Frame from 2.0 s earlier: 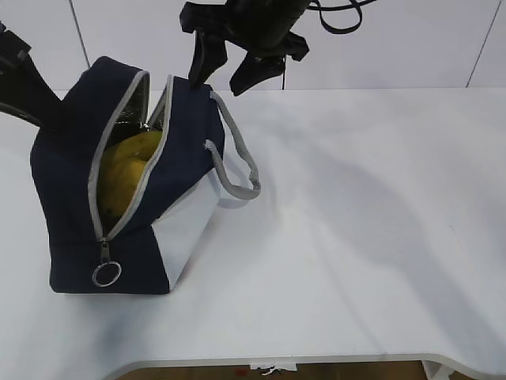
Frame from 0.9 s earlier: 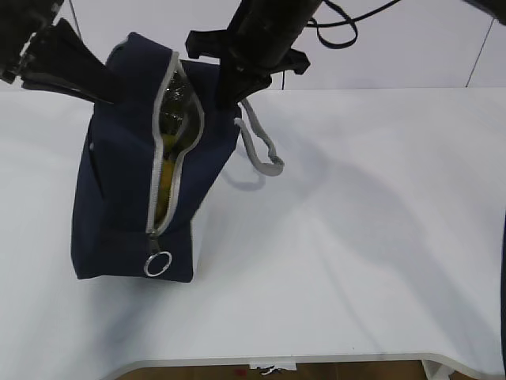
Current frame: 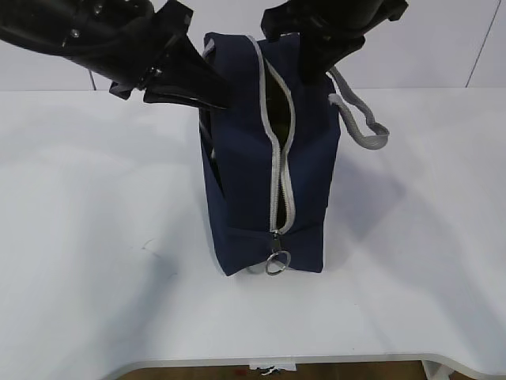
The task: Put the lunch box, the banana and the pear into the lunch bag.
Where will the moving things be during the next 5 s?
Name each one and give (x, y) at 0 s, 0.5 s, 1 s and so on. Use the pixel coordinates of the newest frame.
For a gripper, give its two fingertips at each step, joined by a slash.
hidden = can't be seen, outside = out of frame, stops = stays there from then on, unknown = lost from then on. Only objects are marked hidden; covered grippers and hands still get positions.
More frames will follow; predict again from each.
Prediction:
navy lunch bag: (270, 152) (272, 151) (271, 162) (270, 171) stops
robot's left gripper: (225, 100)/(226, 99) (226, 96)/(227, 96) (226, 97)/(227, 96) (218, 111)/(237, 97) (194, 120)/(211, 105) (105, 147)/(126, 148) (93, 142)/(114, 142) (93, 142)/(114, 143) (97, 142)/(117, 141) stops
robot's right gripper: (309, 76)/(310, 76) (315, 74)/(315, 74) (308, 80)/(318, 78) (304, 67)/(328, 63) outside (314, 30)/(344, 37) (343, 68)/(371, 67) (382, 104)/(406, 100) (406, 141)/(429, 132) (360, 162)/(381, 154) (336, 239)/(352, 225)

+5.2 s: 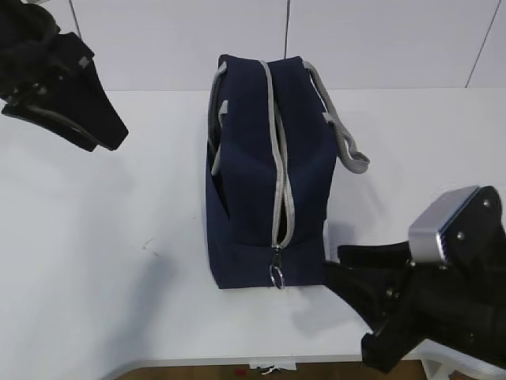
robot's right gripper: (318, 270)/(334, 255) (290, 303)/(305, 287) (284, 312)/(303, 297) (275, 306)/(295, 291) (264, 296)/(283, 281) (264, 296)/(283, 281) (260, 303)/(279, 286) (260, 291)/(279, 275) (264, 287)/(277, 276) (269, 282)/(276, 276) (273, 278)/(273, 278)

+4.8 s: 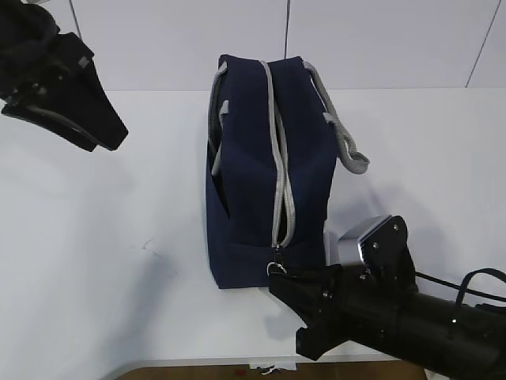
navy lunch bag: (270, 171) (270, 171) (270, 171) (271, 171) (275, 167) (277, 163) (278, 159) (272, 153) (260, 146) (249, 139) (246, 135)
robot's left gripper: (99, 141)/(119, 141) (98, 142)/(119, 141) (98, 142)/(119, 141) (98, 142)/(119, 140) (98, 142)/(119, 140) (98, 142)/(119, 140) (98, 142)/(119, 141) (97, 142)/(118, 141) (97, 142)/(118, 141) (97, 142)/(118, 141) (126, 105)/(143, 108)
robot's right gripper: (270, 280)/(274, 278) (272, 279)/(272, 279) (284, 272)/(284, 272) (288, 267)/(288, 267) (304, 244)/(304, 244) (309, 212)/(309, 212) (299, 190)/(299, 190) (282, 146)/(282, 146) (274, 80)/(274, 80) (240, 30)/(240, 30) (235, 8)/(235, 8)

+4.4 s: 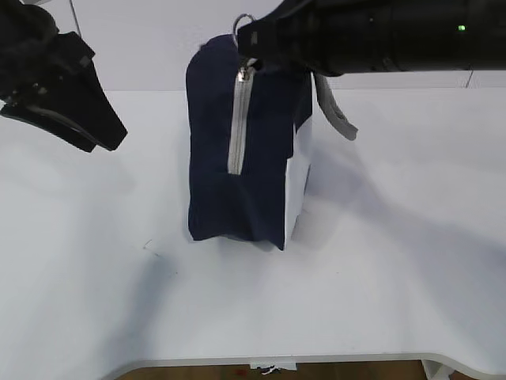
navy lunch bag: (249, 139) (246, 136) (244, 132) (244, 131) (241, 135) (230, 143) (219, 149) (201, 154) (180, 158) (169, 161) (170, 161)
robot's left gripper: (97, 142)/(118, 141) (118, 109)/(135, 112) (168, 114)/(190, 115) (188, 106)/(207, 108) (195, 123)/(195, 123) (166, 136)/(166, 136) (146, 146)/(146, 146) (113, 147)/(113, 147) (71, 132)/(71, 132) (66, 130)/(66, 130) (66, 130)/(66, 130)
robot's right gripper: (245, 36)/(245, 36) (235, 8)/(235, 8) (235, 7)/(235, 7) (236, 6)/(236, 6) (236, 7)/(236, 7) outside (270, 0)/(270, 0) (284, 10)/(284, 10) (288, 41)/(288, 41) (296, 70)/(296, 70) (306, 59)/(306, 59)

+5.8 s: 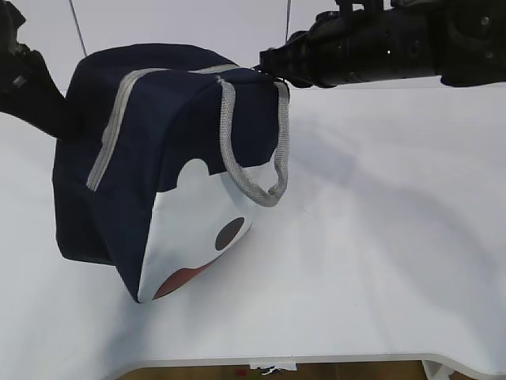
navy lunch bag: (164, 163) (144, 200) (137, 205) (137, 206) (138, 207) (136, 209) (135, 204) (132, 200) (128, 205) (127, 180) (121, 183)
robot's left gripper: (69, 129)/(72, 131) (42, 98)/(63, 109) (87, 67)/(112, 71) (136, 81)/(159, 82) (154, 91)/(176, 90) (167, 101)/(168, 102) (162, 89)/(163, 89) (150, 86)/(151, 86) (144, 86)/(144, 87) (151, 64)/(152, 64) (153, 69)/(154, 69)
robot's right gripper: (276, 66)/(276, 66) (261, 69)/(261, 69) (253, 73)/(253, 73) (252, 74)/(252, 74) (252, 74)/(252, 74) (254, 72)/(254, 72) (269, 61)/(269, 61) (267, 88)/(267, 88) (259, 110)/(259, 110) (260, 98)/(260, 98) (257, 121)/(257, 121)

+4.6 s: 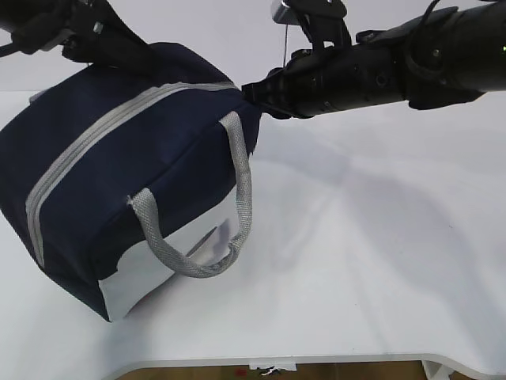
navy lunch bag: (126, 177) (121, 184) (127, 191) (128, 179) (132, 185) stops
robot's left gripper: (153, 63)/(154, 63) (153, 69)/(154, 70) (165, 88)/(166, 88) (162, 70)/(163, 70) (156, 56)/(172, 60) (137, 37)/(154, 44) (37, 75)/(58, 83) outside outside stops
robot's right gripper: (259, 101)/(259, 101) (257, 121)/(257, 121) (258, 102)/(262, 102) (248, 80)/(274, 77) (245, 35)/(273, 32) (264, 35)/(294, 30) (289, 18)/(321, 12) outside outside (315, 10)/(347, 1) (327, 4)/outside

